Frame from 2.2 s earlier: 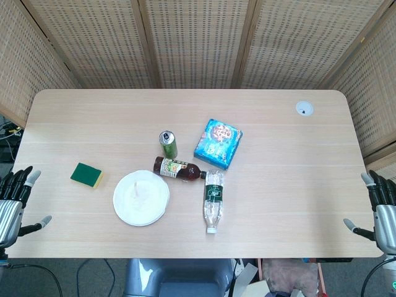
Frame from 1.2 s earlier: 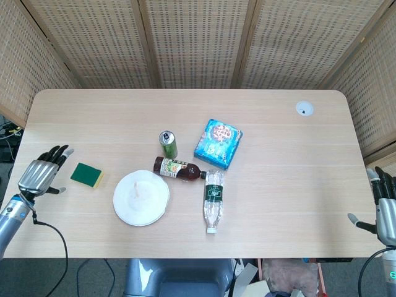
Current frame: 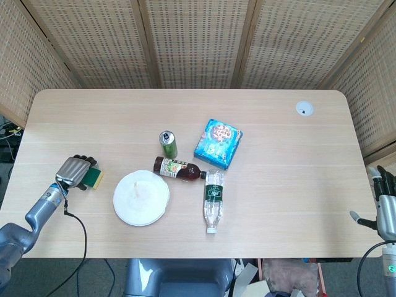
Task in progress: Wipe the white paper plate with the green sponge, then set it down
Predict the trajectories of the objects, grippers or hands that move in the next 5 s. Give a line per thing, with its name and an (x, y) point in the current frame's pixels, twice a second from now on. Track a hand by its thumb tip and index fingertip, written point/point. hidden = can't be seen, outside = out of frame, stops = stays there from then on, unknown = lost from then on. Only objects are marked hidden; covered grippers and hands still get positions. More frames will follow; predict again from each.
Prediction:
green and yellow sponge: (88, 176) (100, 176) (126, 185) (138, 191) (138, 190) (139, 187) (137, 192) (132, 187) (141, 189) (140, 184) (142, 186)
white paper plate: (141, 198) (141, 198) (141, 198) (140, 198) (139, 197) (140, 197) (137, 196) (132, 191) (137, 197) stops
left robot hand: (88, 188)/(98, 165) (98, 188)/(110, 165) (123, 196)/(137, 174) (136, 202)/(148, 180) (137, 202)/(147, 180) (138, 199)/(147, 175) (137, 204)/(146, 181) (132, 199)/(139, 176) (140, 201)/(149, 178) (140, 196)/(149, 174) (142, 198)/(152, 176)

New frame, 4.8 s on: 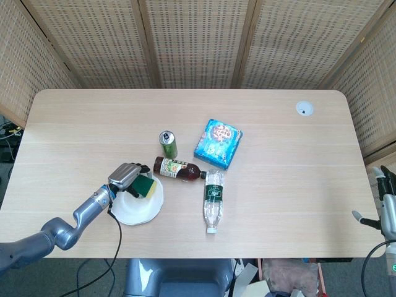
green and yellow sponge: (142, 185) (143, 187) (148, 186) (149, 192) (149, 188) (148, 191) (144, 184) (131, 180) (135, 181) (135, 182) (132, 179)
white paper plate: (136, 197) (132, 197) (132, 197) (127, 194) (131, 196) stops
left robot hand: (141, 197)/(151, 175) (142, 199)/(153, 177) (147, 199)/(156, 174) (148, 204)/(158, 181) (149, 200)/(157, 176) (148, 202)/(156, 179) (143, 196)/(152, 174) (129, 190)/(142, 171) (132, 191)/(148, 172) (132, 192)/(148, 173) (128, 189)/(144, 170)

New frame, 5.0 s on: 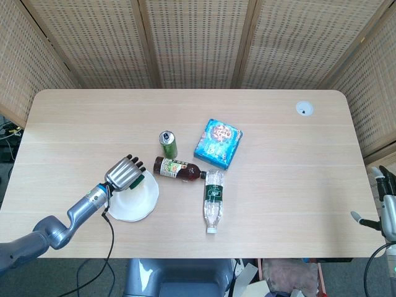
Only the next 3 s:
green and yellow sponge: (132, 179) (131, 183) (120, 177) (123, 175) (105, 165) (102, 161) (102, 160)
left robot hand: (128, 189)/(144, 170) (127, 192)/(144, 174) (117, 187)/(132, 168) (120, 186)/(135, 167) (106, 176)/(116, 155) (101, 178)/(110, 148) (92, 180)/(96, 142)

